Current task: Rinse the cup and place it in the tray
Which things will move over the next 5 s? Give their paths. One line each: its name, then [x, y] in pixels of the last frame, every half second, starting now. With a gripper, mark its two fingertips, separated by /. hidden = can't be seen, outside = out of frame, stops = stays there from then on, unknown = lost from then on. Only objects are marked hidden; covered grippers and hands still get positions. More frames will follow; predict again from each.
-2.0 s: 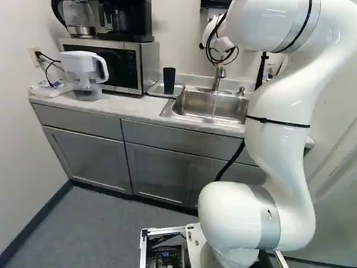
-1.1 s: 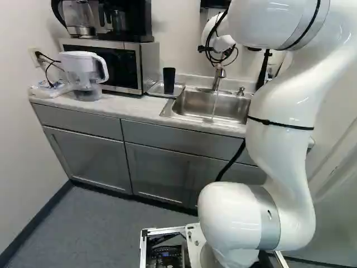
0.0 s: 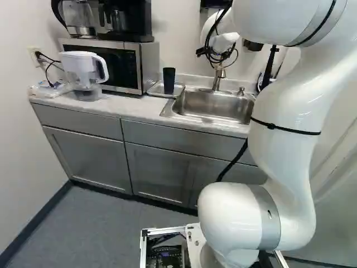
robot gripper: [199, 56]/[217, 68] [196, 55]/[215, 68] [192, 56]/[212, 69] [189, 60]/[211, 71] [188, 67]/[213, 74] [187, 73]/[214, 76] [190, 79]/[218, 81] [196, 84]/[223, 86] [204, 85]/[232, 87] stops

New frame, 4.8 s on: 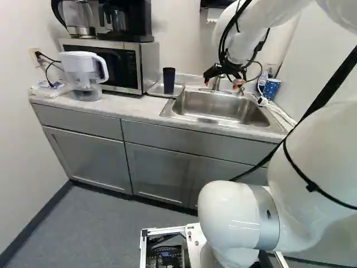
metal faucet handle: hidden hidden hidden hidden [207, 61] [204, 60] [201, 59] stops
robot gripper: [207, 85]/[234, 88] [207, 85]/[234, 88] [207, 85]/[234, 88] [207, 85]/[234, 88] [207, 85]/[234, 88] [207, 85]/[234, 88] [207, 85]/[234, 88] [207, 85]/[234, 88] [206, 86]/[234, 88] [204, 89]/[231, 92] [201, 94]/[227, 99]

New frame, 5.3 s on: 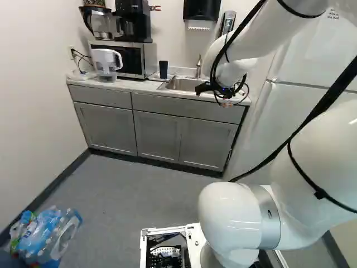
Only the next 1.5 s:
robot gripper: [198, 97]/[223, 106] [193, 105]/[219, 121] [189, 114]/[215, 135] [186, 122]/[212, 148]

